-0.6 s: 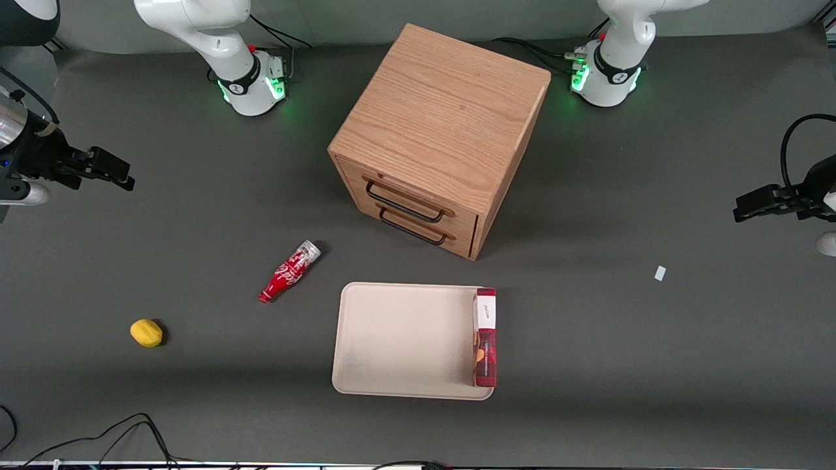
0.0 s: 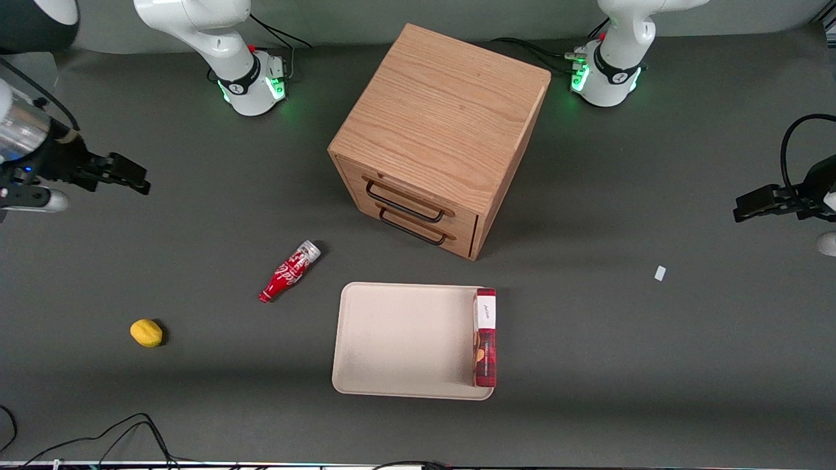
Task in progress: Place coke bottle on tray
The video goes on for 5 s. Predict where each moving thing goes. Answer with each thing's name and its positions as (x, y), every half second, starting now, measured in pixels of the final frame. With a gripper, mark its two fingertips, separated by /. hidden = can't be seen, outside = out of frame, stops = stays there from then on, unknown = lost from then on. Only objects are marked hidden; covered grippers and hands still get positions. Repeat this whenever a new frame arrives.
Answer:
red coke bottle: (291, 270) (291, 270) (291, 270) (291, 270) (291, 270) (291, 270) (292, 273) (283, 277) (258, 282) (256, 293) (307, 318)
gripper: (98, 188)/(146, 190) (184, 215)/(223, 233) (244, 246)/(269, 271) (277, 257)/(297, 283) (285, 256)/(304, 281) (286, 258)/(305, 282) (292, 264)/(303, 278) (285, 270)/(297, 284) (254, 270)/(271, 284) (249, 291)/(275, 294) (308, 336)/(332, 336)

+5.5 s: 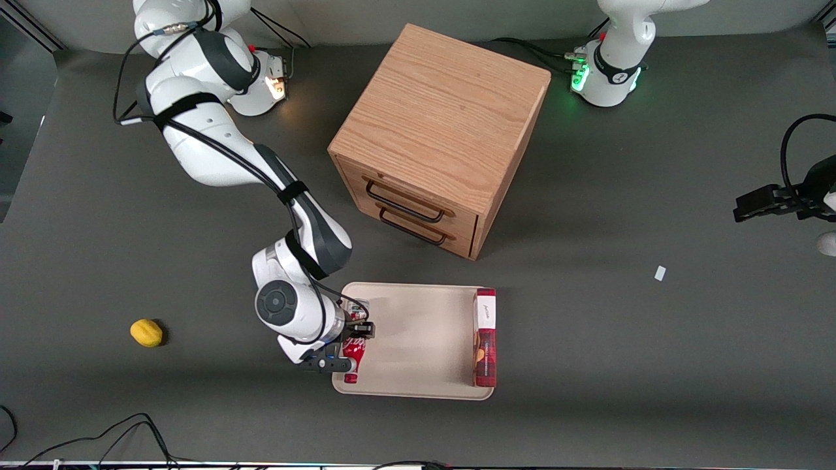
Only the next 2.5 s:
gripper: (348, 335)/(368, 335) (350, 335)/(371, 336) (342, 336)/(376, 338) (329, 346)/(364, 348) (263, 329)/(301, 332) (213, 266)/(253, 271)

